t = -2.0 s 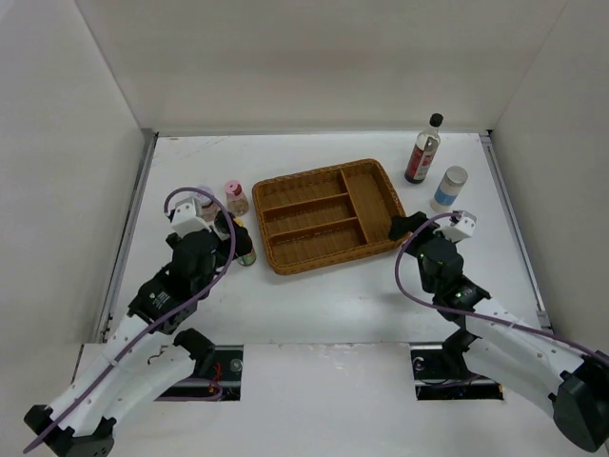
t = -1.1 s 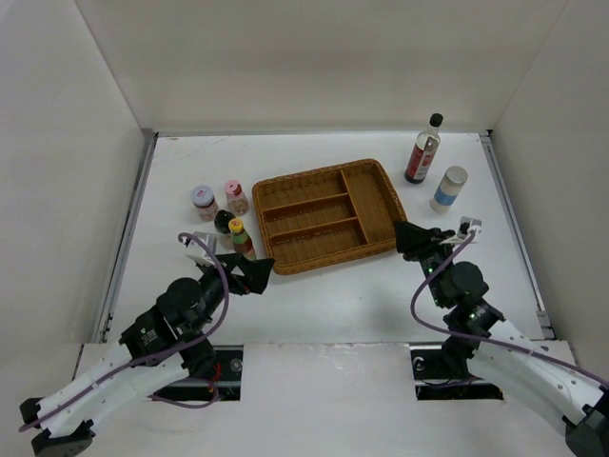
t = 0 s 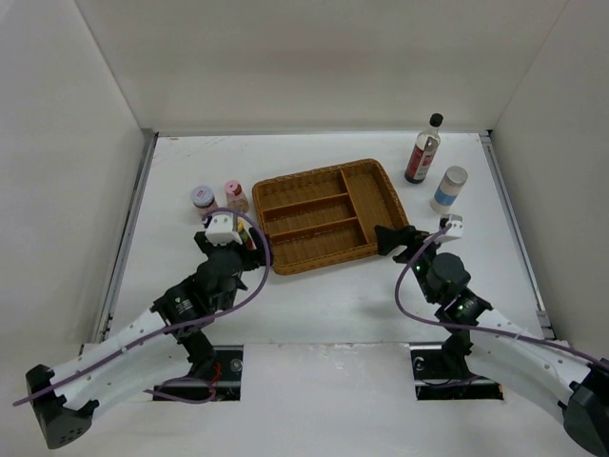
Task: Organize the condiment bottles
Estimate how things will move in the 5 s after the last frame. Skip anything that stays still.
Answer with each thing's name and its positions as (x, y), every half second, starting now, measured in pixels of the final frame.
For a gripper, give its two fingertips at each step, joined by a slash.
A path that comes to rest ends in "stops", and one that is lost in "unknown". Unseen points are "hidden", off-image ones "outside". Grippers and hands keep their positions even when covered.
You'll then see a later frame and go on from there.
yellow-capped sauce bottle: (243, 243) (243, 243) (243, 243) (253, 231) (265, 213) hidden hidden (277, 184) stops
robot's left gripper: (231, 237)/(266, 235) (221, 228)/(249, 222) (231, 222)/(248, 218) (238, 217)/(250, 216) (264, 164)/(276, 163) (266, 154)/(277, 153) (267, 164)/(280, 164) (247, 161)/(280, 157) (209, 219)/(240, 209) (215, 226)/(237, 219) (225, 212)/(248, 205)

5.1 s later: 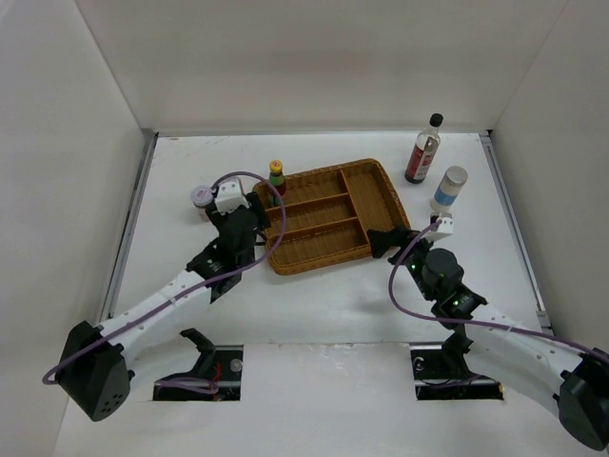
pink-capped spice bottle: hidden (235, 198) (235, 198) hidden hidden hidden hidden (299, 175) hidden hidden (339, 205)
robot's left gripper: (233, 210)/(256, 204) (264, 208)/(286, 205) (265, 216)/(291, 214) (228, 195)/(260, 185) (220, 190)/(246, 180) (227, 188)/(241, 183) (212, 179)/(228, 172) (307, 168)/(324, 167) (335, 186)/(351, 188) (329, 195)/(354, 198) (283, 180)/(317, 178)
robot's right gripper: (369, 230)/(394, 232) (369, 230)/(393, 232) (368, 230)/(393, 232) (368, 230)/(393, 232) (367, 230)/(392, 233) (367, 230)/(392, 232) (370, 228)/(393, 230) (399, 217)/(412, 221) (399, 217)/(416, 223) stops

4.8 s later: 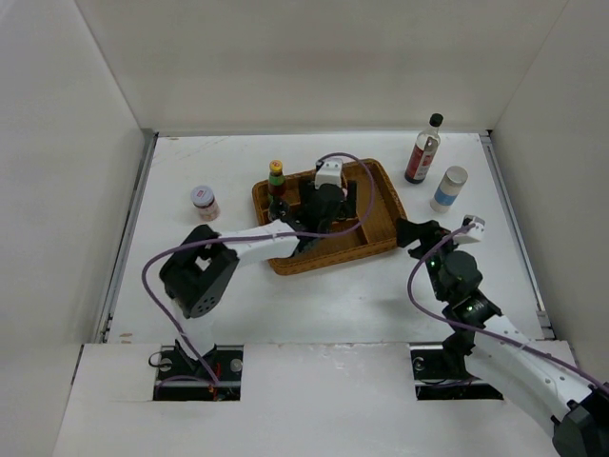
short white-lidded jar: (205, 203) (205, 203) hidden hidden hidden hidden hidden hidden (293, 245) stops
robot's left gripper: (318, 194)/(349, 197) (218, 191)/(252, 178) (193, 205)/(220, 188) (196, 205)/(213, 194) (213, 214)/(233, 204) (253, 241)/(276, 239) (281, 241)/(303, 243) (282, 241)/(303, 244) (271, 224)/(306, 226) (226, 236)/(258, 227) (219, 239)/(248, 228)
robot's right gripper: (399, 218)/(417, 226) (394, 220)/(414, 228) (391, 221)/(413, 230) (391, 220)/(412, 228) (391, 220)/(412, 228) (392, 218)/(414, 226) (390, 220)/(412, 228) (388, 223)/(412, 232) (393, 197)/(415, 206) (436, 129)/(468, 144) (420, 130)/(449, 137)

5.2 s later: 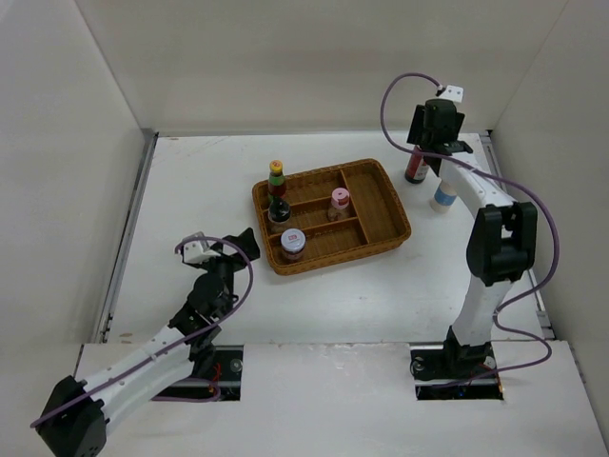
tall red-labeled bottle: (422, 151) (421, 150) (419, 148) (375, 195) (356, 208) (355, 218) stops
blue-labeled white shaker: (449, 189) hidden hidden (449, 189) (449, 189) (449, 189) (449, 189) (449, 189) (447, 189) (428, 197) (396, 205)
robot's right gripper: (420, 133)/(444, 138) (428, 128)/(440, 130) (435, 119)/(449, 122) (375, 168)/(388, 168) (351, 184)/(364, 182) (351, 198)/(364, 196) (348, 188)/(382, 187) (448, 169)/(477, 187) (444, 167)/(468, 181) (433, 176)/(454, 186) (388, 197)/(409, 201)

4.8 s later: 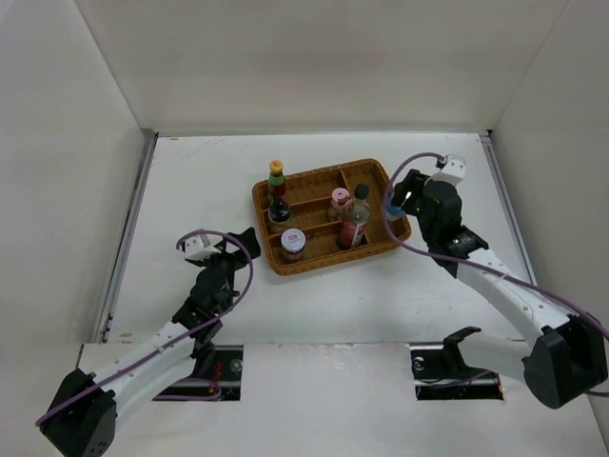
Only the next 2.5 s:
blue-labeled white shaker: (400, 201) (391, 210) (386, 215) stops
robot's left gripper: (223, 240)/(251, 227) (221, 240)/(249, 227) (213, 245)/(239, 229) (212, 249)/(239, 232) (200, 264)/(228, 244) (202, 264)/(230, 243)
robot's right gripper: (398, 184)/(420, 190) (381, 201)/(404, 206) (391, 196)/(419, 205) (417, 229)/(428, 236) (423, 229)/(443, 249) (425, 227)/(445, 247)

